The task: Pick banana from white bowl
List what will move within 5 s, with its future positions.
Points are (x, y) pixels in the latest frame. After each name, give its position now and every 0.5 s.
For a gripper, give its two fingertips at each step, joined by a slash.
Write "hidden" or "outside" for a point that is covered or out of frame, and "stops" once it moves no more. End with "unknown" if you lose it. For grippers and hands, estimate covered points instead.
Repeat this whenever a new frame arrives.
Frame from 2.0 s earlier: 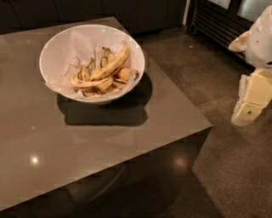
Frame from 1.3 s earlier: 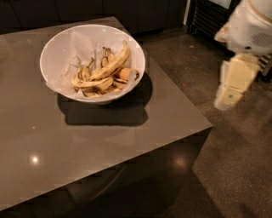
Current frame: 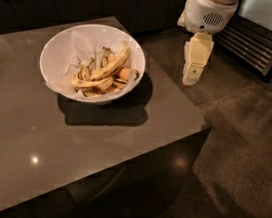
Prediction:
robot gripper: (188, 83)/(179, 24) (179, 79)/(168, 22) (171, 75)/(157, 21) (160, 69)/(142, 18) (147, 60)/(122, 13) (136, 57)/(110, 11) (131, 56)/(105, 13) (130, 57)/(105, 13) (129, 59)/(107, 23) (128, 58)/(109, 28) (126, 62)/(109, 34)

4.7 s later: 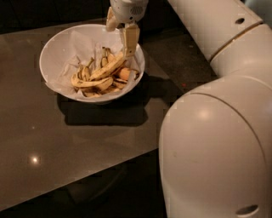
spotted yellow banana: (112, 65) (112, 65) (112, 65) (112, 65) (112, 65) (111, 65) (110, 65) (110, 59) (109, 56) (108, 55) (106, 56)
robot gripper: (127, 58)/(109, 30) (126, 63)/(108, 36) (124, 69)/(108, 43) (123, 72)/(109, 50) (121, 69)/(113, 57) (120, 69)/(113, 57) (119, 69)/(113, 57) (118, 64)/(112, 51) (118, 61)/(112, 47) (118, 60)/(112, 45) (117, 62)/(110, 46)

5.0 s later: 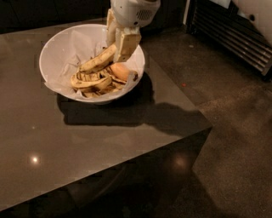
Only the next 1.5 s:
spotted yellow banana: (106, 56) (106, 56) (109, 64) (113, 75)
robot gripper: (117, 62)/(110, 46) (118, 63)/(110, 45) (120, 72)/(113, 53) (123, 85)/(118, 64)

